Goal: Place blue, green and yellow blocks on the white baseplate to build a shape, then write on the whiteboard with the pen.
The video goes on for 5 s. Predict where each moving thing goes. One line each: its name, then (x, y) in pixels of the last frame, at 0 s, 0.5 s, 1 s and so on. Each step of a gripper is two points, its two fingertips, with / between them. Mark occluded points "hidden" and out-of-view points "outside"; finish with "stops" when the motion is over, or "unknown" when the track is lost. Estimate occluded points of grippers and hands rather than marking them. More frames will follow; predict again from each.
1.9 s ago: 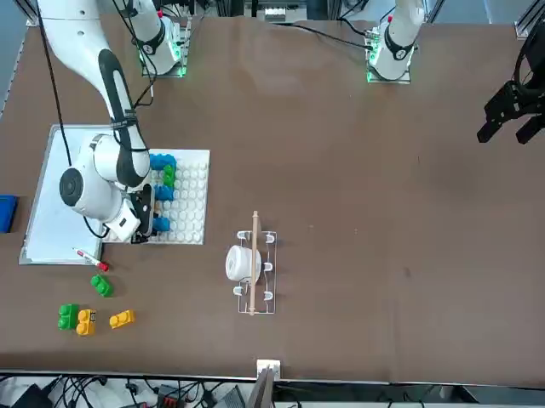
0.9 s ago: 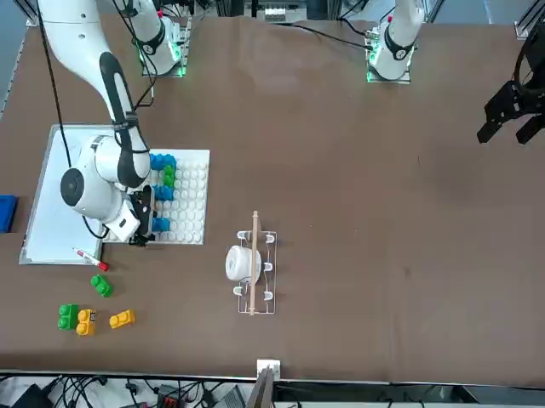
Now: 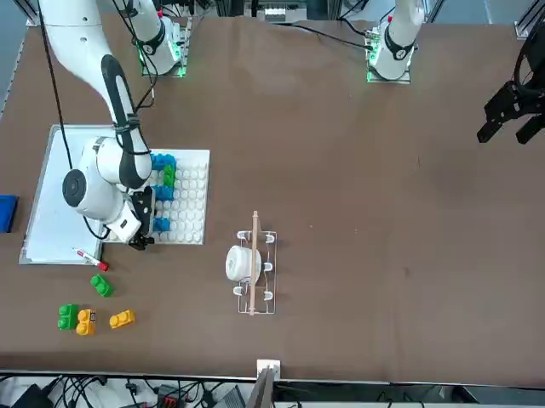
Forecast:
left gripper: (156, 212)/(153, 241) (156, 210)/(153, 239) (152, 206)/(146, 238) (127, 210)/(116, 242) (94, 217)/(79, 247) (86, 227)/(75, 256) (90, 238)/(81, 267) (94, 245)/(85, 273) (96, 246)/(89, 274) (99, 247)/(92, 274) (97, 254)/(93, 270)

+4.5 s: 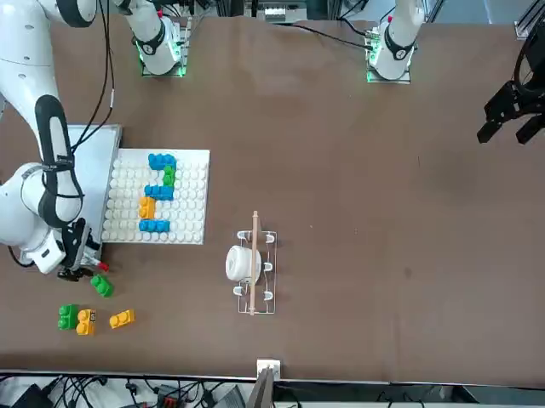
white marker with red cap: (91, 259) (91, 260) (91, 261) (82, 257) (62, 233) (52, 202) (46, 180) (48, 172) (53, 167) (58, 162) (60, 157)
left gripper: (99, 247)/(92, 274) (97, 254)/(93, 270) (96, 257)/(94, 268) (87, 252)/(84, 263) (69, 227)/(65, 239) (60, 196)/(56, 210) (52, 175)/(49, 188) (53, 168)/(51, 180) (59, 163)/(58, 176) (64, 159)/(64, 171) (66, 151)/(66, 161)

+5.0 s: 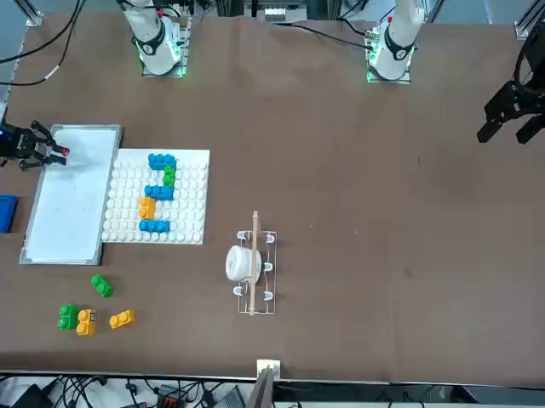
white marker with red cap: (60, 157) (62, 158) (64, 159) (65, 160) (65, 160) (66, 160) (67, 160) (70, 165) (75, 173) (79, 180) (82, 189)
left gripper: (66, 151)/(66, 161) (68, 153)/(67, 163) (70, 154)/(69, 164) (71, 155)/(71, 165) (71, 155)/(70, 164) (72, 155)/(71, 164) (73, 155)/(72, 165) (76, 160)/(75, 170) (80, 168)/(79, 178) (85, 176)/(83, 187) (87, 184)/(84, 195)

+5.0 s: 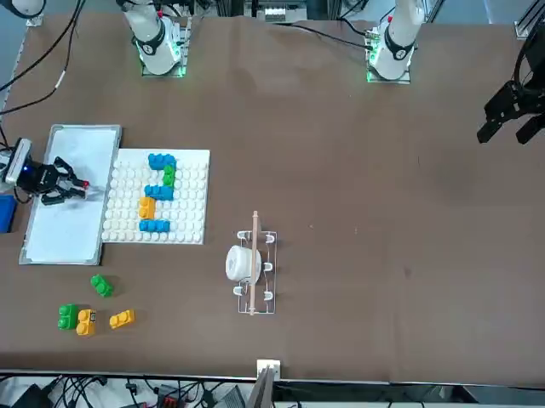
white marker with red cap: (82, 189) (81, 199) (75, 201) (81, 209) (89, 218) (82, 220) (69, 219) (70, 228) (78, 243) (83, 247) (86, 246)
left gripper: (87, 184)/(84, 195) (87, 195)/(83, 204) (80, 196)/(76, 205) (87, 204)/(84, 214) (95, 213)/(92, 224) (87, 215)/(83, 226) (74, 213)/(71, 225) (75, 221)/(72, 233) (82, 236)/(79, 248) (86, 241)/(83, 252) (89, 241)/(88, 252)

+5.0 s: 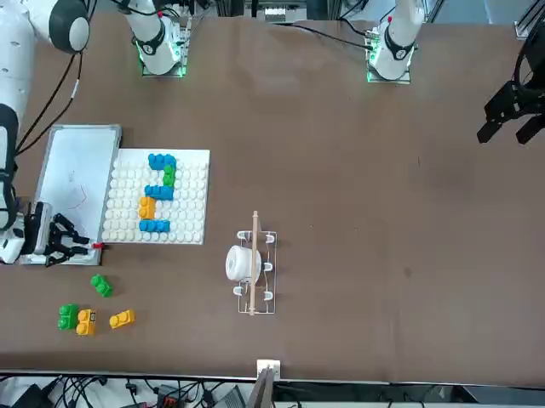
left gripper: (89, 241)/(88, 252) (92, 239)/(90, 250) (93, 239)/(90, 250) (91, 233)/(88, 257) (82, 229)/(74, 259) (70, 219)/(58, 252) (67, 202)/(51, 235) (74, 189)/(49, 214) (79, 174)/(50, 187) (84, 160)/(50, 159) (74, 158)/(40, 156)

